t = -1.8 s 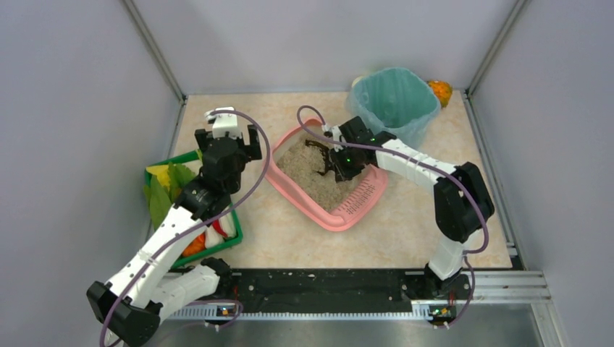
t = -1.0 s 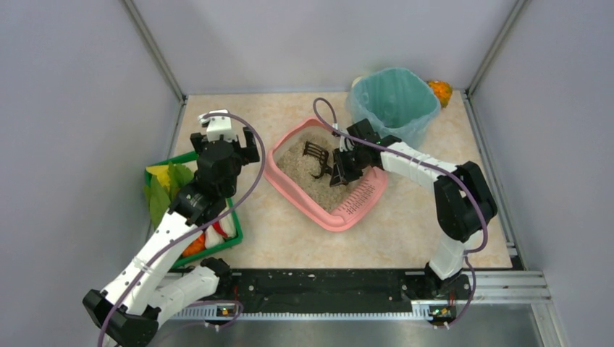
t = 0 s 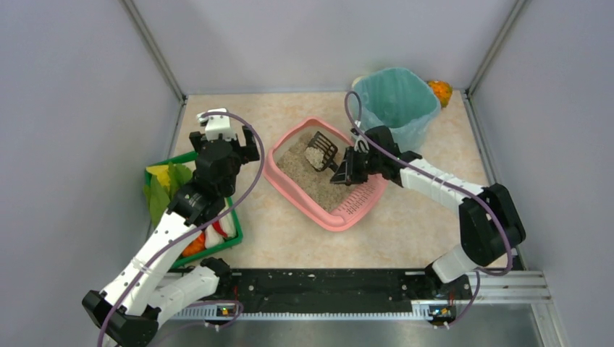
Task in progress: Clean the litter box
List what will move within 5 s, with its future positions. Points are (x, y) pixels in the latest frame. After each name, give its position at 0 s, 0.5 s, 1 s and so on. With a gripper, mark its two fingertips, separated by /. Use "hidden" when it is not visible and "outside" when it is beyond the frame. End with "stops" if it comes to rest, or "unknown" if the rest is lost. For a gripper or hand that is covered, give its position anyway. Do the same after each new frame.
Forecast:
black slotted litter scoop: (325, 156) (329, 153) (331, 151) (336, 159) (336, 163) stops
robot's right gripper: (332, 180)/(334, 181) (334, 179)/(336, 180) (335, 179)/(336, 179) (339, 185)/(340, 186) (338, 187)/(338, 188) (336, 188)/(336, 189) (337, 187)/(337, 189) (339, 184)/(339, 186) (338, 189)/(338, 191) stops

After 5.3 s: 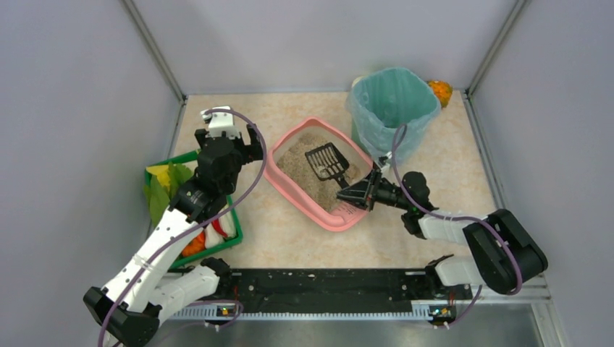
black slotted litter scoop: (332, 168) (330, 169) (332, 169) (332, 165) (329, 160) (331, 148) (352, 113) (391, 96) (414, 102) (395, 102) (389, 107)
robot's right gripper: (337, 192)/(337, 194) (336, 196)/(337, 197) (338, 198)/(339, 199) (339, 194)/(339, 194) (337, 189)/(337, 190) (338, 179)/(338, 180) (358, 145)/(358, 146) (398, 124)/(398, 125) (417, 132)/(419, 133) (410, 140)/(413, 139) (420, 134)/(422, 132)

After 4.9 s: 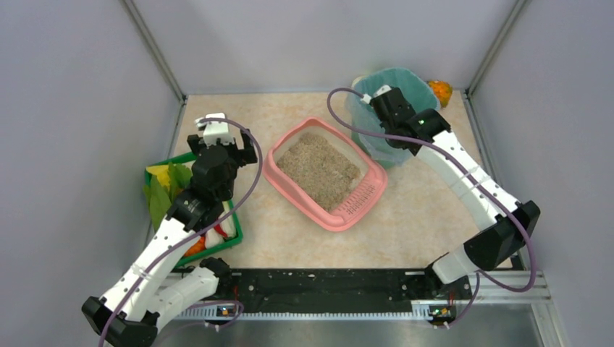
black slotted litter scoop: (389, 107) (391, 105) (400, 94) (409, 95) (399, 105) (402, 93) (380, 84) (348, 124) (338, 144) (330, 149) (328, 147)
robot's left gripper: (214, 142)/(247, 138) (212, 141)/(245, 137) (213, 142)/(246, 138) (220, 142)/(252, 139) (223, 143)/(255, 140) (225, 141)/(257, 138) (242, 138)/(272, 138) (278, 132)/(303, 141) (301, 134)/(320, 145) (298, 125)/(311, 134) (311, 133)/(315, 139)
robot's right gripper: (418, 134)/(421, 131) (418, 134)/(421, 132) (425, 131)/(428, 129) (417, 133)/(421, 133) (403, 142)/(406, 141) (404, 132)/(407, 132) (383, 123)/(386, 122) (360, 163)/(361, 163) (356, 177)/(357, 176) (351, 182)/(352, 181) (349, 183)/(350, 183)

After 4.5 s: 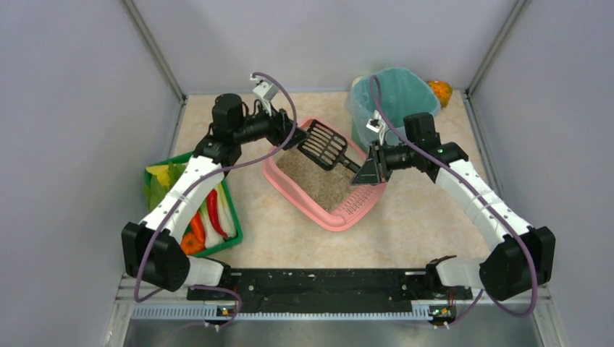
black slotted litter scoop: (330, 150) (328, 147) (326, 144) (324, 145) (322, 149) (321, 151) (320, 152) (320, 154) (321, 157) (323, 164) (326, 170)
robot's left gripper: (298, 125)/(311, 134) (311, 133)/(315, 139) (315, 138)/(315, 138) (311, 138)/(311, 138) (308, 147)/(308, 147) (307, 150)/(307, 150) (307, 149)/(307, 149) (301, 150)/(307, 147) (292, 147)/(305, 143) (234, 127)/(263, 123) (222, 156)/(250, 150)
robot's right gripper: (351, 182)/(352, 181) (349, 183)/(350, 183) (347, 180)/(349, 177) (357, 168)/(373, 150) (346, 172)/(365, 147) (344, 167)/(351, 157) (344, 170)/(349, 162) (344, 170)/(347, 165) (347, 173)/(350, 169) stops

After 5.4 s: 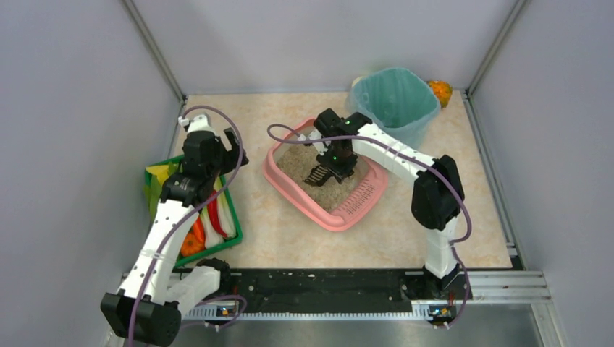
black slotted litter scoop: (322, 173) (311, 171) (305, 168) (299, 158) (301, 161) (308, 149) (314, 152) (318, 152) (322, 156) stops
robot's left gripper: (217, 161)/(244, 151) (215, 156)/(241, 145) (218, 148)/(245, 138) (219, 145)/(246, 136) (220, 143)/(247, 134) (221, 141)/(247, 132) (221, 139)/(247, 130) (221, 148)/(247, 139) (216, 152)/(242, 143) (211, 152)/(237, 144) (209, 148)/(236, 140)
robot's right gripper: (341, 182)/(344, 178) (331, 181)/(334, 178) (324, 182)/(327, 179) (317, 170)/(321, 167) (321, 179)/(324, 176) (324, 169)/(328, 166) (332, 176)/(336, 172) (337, 177)/(341, 173) (342, 180)/(346, 177) (351, 176)/(354, 172) (347, 176)/(351, 172)

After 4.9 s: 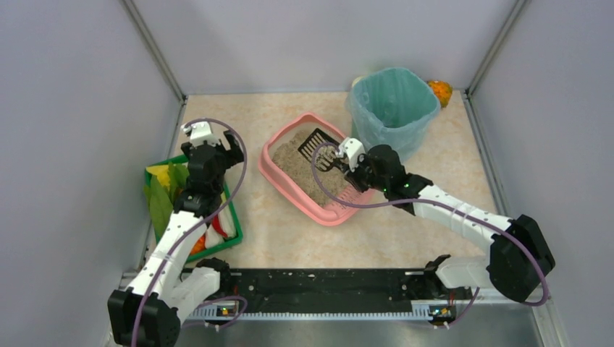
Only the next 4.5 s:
black slotted litter scoop: (325, 153) (324, 156) (322, 159) (325, 156) (324, 154) (323, 144) (325, 130) (336, 109) (369, 93) (405, 86)
robot's right gripper: (346, 176)/(350, 172) (343, 179)/(346, 175) (343, 181)/(346, 177) (344, 176)/(348, 173) (345, 178)/(349, 174) (343, 171)/(346, 167) (343, 159)/(346, 155) (352, 146)/(355, 141) (393, 123)/(398, 119) (436, 112)/(442, 108)

